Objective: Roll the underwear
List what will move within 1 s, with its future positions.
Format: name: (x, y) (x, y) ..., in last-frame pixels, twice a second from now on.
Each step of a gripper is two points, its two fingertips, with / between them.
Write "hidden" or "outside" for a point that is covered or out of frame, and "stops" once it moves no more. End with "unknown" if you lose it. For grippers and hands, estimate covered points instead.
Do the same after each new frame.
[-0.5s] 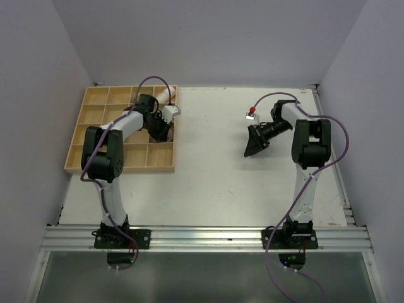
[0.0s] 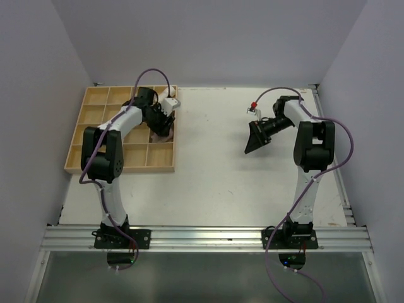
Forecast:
robot's left gripper: (162, 128)/(169, 134) (163, 88)/(175, 104) (181, 129)/(193, 142)
robot's right gripper: (245, 152)/(250, 150) (252, 140)/(263, 133) (252, 156)/(266, 148)

